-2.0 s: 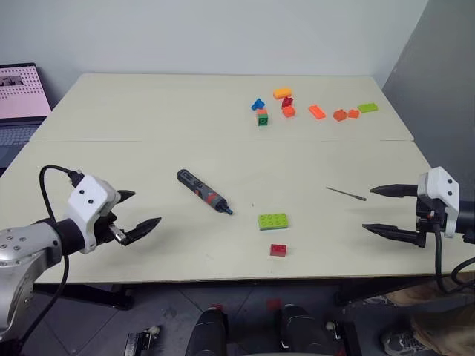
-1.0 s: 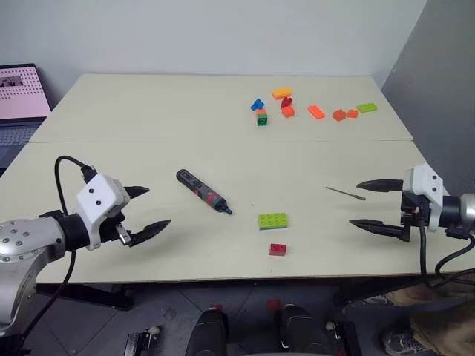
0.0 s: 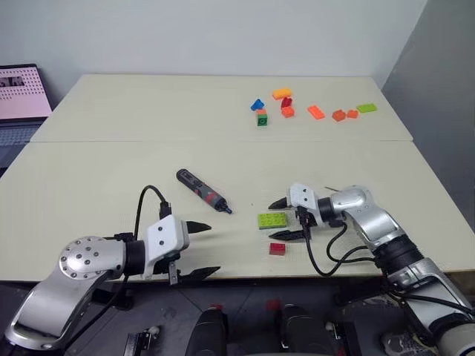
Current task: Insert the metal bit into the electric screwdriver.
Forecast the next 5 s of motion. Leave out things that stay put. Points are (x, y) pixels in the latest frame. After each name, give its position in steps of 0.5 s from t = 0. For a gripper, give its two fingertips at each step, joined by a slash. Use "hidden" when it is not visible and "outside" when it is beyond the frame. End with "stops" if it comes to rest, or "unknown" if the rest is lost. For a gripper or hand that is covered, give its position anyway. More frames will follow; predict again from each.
green and blue toy brick: (272, 221) (275, 217) (361, 157) (376, 167) (377, 169) hidden hidden (381, 171) stops
red toy brick: (278, 250) (278, 250) (275, 248) (274, 248) (273, 248) (273, 246) (275, 244) (284, 239) (329, 219) (374, 198) (393, 190)
left gripper: (212, 228)/(221, 267) (217, 228)/(226, 267) (243, 199)/(257, 237) (248, 201)/(262, 239) (230, 215)/(241, 254) (224, 230)/(229, 272) (226, 234)/(228, 277) (231, 234)/(231, 278) (239, 223)/(244, 265) (248, 212)/(257, 252) (241, 203)/(249, 242)
right gripper: (268, 208)/(268, 237) (272, 208)/(270, 225) (365, 154)/(355, 163) (381, 165)/(368, 169) (370, 143)/(346, 159) (318, 176)/(304, 200) (289, 215)/(283, 231) (282, 235)/(279, 246) (330, 216)/(322, 224) (377, 196)/(366, 202) (383, 190)/(368, 202)

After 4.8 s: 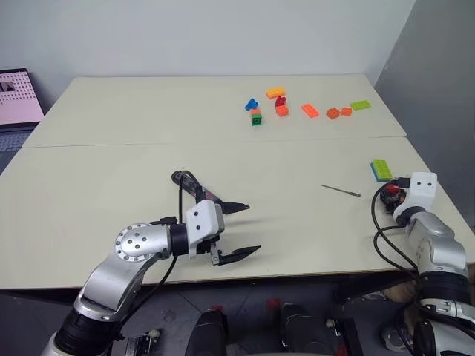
grey electric screwdriver: (199, 192) (201, 192) (203, 191) (203, 191) (203, 191) (205, 191) (217, 181) (236, 164) (249, 154) (239, 166) (234, 167)
left gripper: (250, 207)/(261, 246) (227, 196)/(231, 235) (204, 185)/(201, 223) (213, 187)/(201, 219) (223, 191)/(208, 218) (223, 198)/(216, 214) (230, 182)/(230, 192) (243, 150)/(251, 159) (251, 128)/(265, 137) (238, 142)/(252, 150) (230, 145)/(244, 151)
right gripper: (398, 188)/(381, 194) (361, 194)/(348, 214) (324, 201)/(316, 233) (317, 203)/(310, 239) (318, 203)/(310, 240) (318, 203)/(309, 241) (316, 193)/(306, 230) (313, 176)/(300, 212) (309, 161)/(295, 197) (310, 157)/(295, 193) (329, 166)/(316, 196)

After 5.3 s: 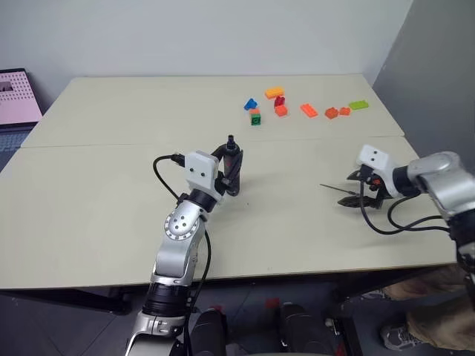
grey electric screwdriver: (232, 167) (231, 167) (230, 167) (231, 165) (242, 155) (248, 164) (249, 166) (248, 170) stops
metal screwdriver bit: (340, 191) (338, 190) (338, 193) (310, 174) (288, 127) (271, 107) (264, 101) (259, 107) (255, 112) (253, 116) (251, 119)
left gripper: (228, 145)/(243, 150) (226, 144)/(241, 149) (226, 145)/(240, 150) (226, 141)/(240, 145) (237, 131)/(252, 135) (246, 141)/(260, 147) (248, 142)/(262, 149) (246, 146)/(261, 153) stops
right gripper: (347, 178)/(337, 202) (339, 182)/(331, 204) (336, 191)/(333, 196) (310, 170)/(310, 174) (287, 125)/(286, 128) (270, 106)/(269, 109) (263, 99)/(263, 102) (259, 106)/(258, 109) (254, 110)/(254, 113) (251, 113)/(251, 116) (250, 118)/(250, 121)

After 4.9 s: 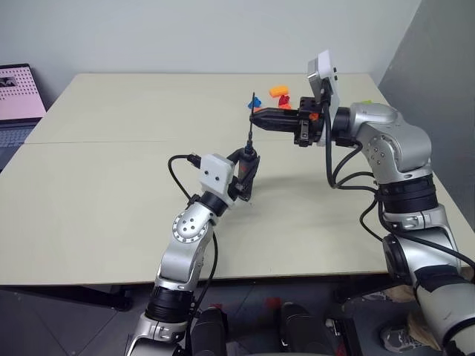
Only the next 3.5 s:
grey electric screwdriver: (247, 171) (247, 171) (247, 171) (248, 170) (248, 169) (234, 156) (230, 168) (227, 177)
metal screwdriver bit: (252, 119) (249, 119) (249, 119) (252, 119) (256, 118) (253, 115) (263, 157) (270, 193)
left gripper: (246, 148)/(260, 156) (245, 148)/(259, 156) (245, 148)/(259, 156) (246, 147)/(260, 155) (247, 146)/(262, 154) (235, 137)/(246, 148) (239, 160)/(243, 173) (243, 176)/(242, 197)
right gripper: (250, 116)/(250, 119) (247, 122)/(247, 125) (247, 128)/(247, 131) (258, 126)/(255, 136) (272, 122)/(266, 141) (302, 121)/(293, 147) (314, 142)/(308, 172) (328, 157)/(322, 191)

